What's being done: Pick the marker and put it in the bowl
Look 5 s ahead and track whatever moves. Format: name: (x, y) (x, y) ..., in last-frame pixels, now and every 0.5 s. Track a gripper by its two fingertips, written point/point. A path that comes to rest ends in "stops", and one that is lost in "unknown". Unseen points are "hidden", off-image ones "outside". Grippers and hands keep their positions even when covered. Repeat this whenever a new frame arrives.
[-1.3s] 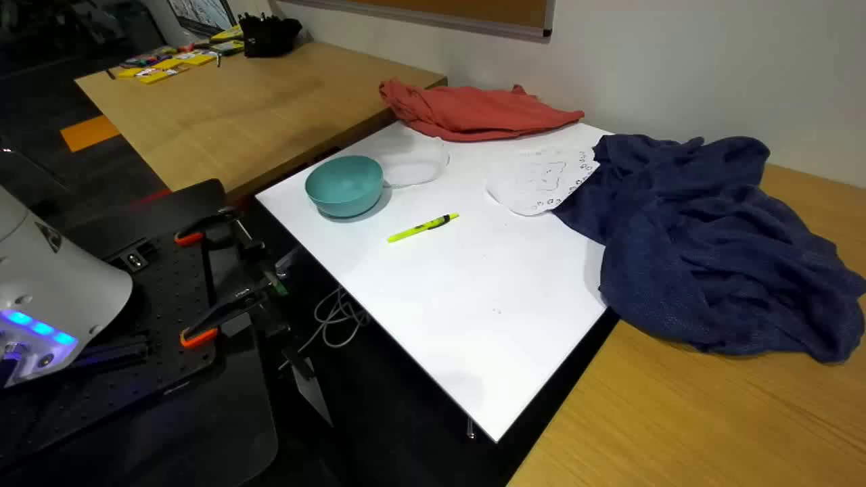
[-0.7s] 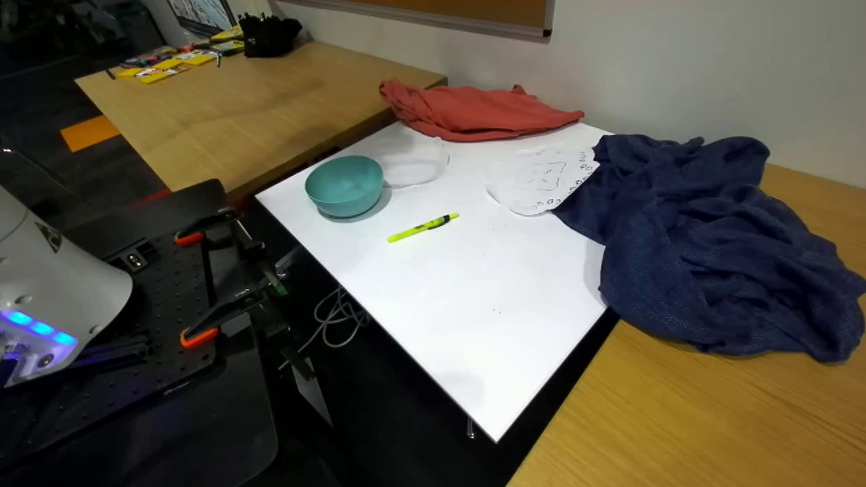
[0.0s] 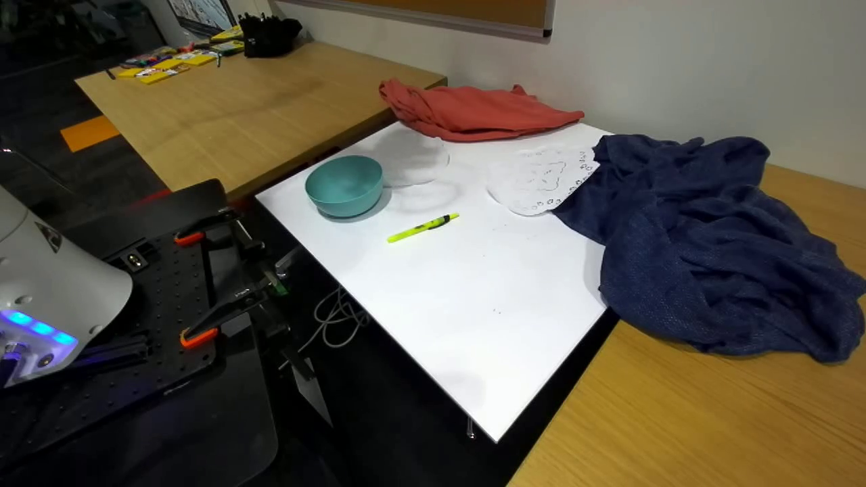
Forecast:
gripper: outside (325, 5)/outside (359, 97)/(342, 79) (380, 157)/(364, 134) (403, 193)/(391, 166) (406, 193)/(393, 167) (419, 203)/(405, 177) (428, 221)/(414, 195) (434, 227)/(419, 203) (438, 232)/(425, 212) (437, 229)/(433, 223)

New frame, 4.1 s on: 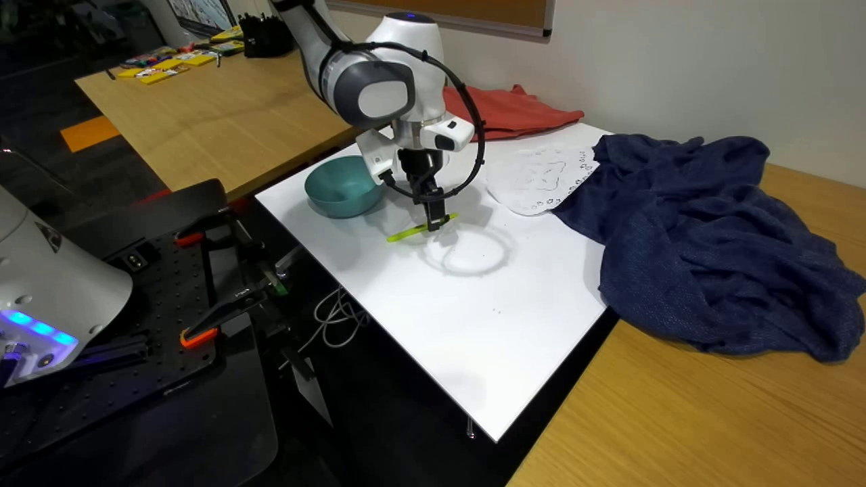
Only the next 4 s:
yellow marker: (424, 227) (424, 227) (425, 226) (424, 216) (417, 186) (392, 155) (361, 142) (348, 146) (355, 175)
gripper: (434, 228)/(419, 204) (438, 232)/(426, 214) (437, 228)/(434, 223) (438, 221)/(436, 217) (433, 183)/(430, 179) (406, 152)/(403, 149) (373, 137)/(368, 134) (359, 139)/(353, 137) (358, 147)/(347, 144)

